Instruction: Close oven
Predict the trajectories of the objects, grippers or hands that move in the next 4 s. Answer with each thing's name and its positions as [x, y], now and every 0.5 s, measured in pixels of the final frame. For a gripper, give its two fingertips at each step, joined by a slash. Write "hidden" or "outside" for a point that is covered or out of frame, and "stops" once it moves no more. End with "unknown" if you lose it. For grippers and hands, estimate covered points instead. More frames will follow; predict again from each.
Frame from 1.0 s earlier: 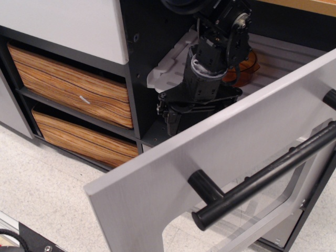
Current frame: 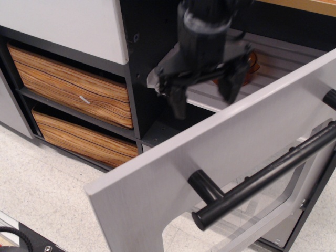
gray oven door with black handle: [230, 186] [230, 186] [230, 186] [230, 186] [230, 186] [210, 146] [225, 96] stops
black robot gripper: [181, 118]/[229, 103] [220, 107]/[275, 85] [245, 79]/[307, 51] [276, 80]/[335, 53] [274, 159]/[332, 132] [244, 121]/[295, 95] [214, 98]/[266, 73] [207, 115]/[255, 97] [201, 132]/[243, 121]

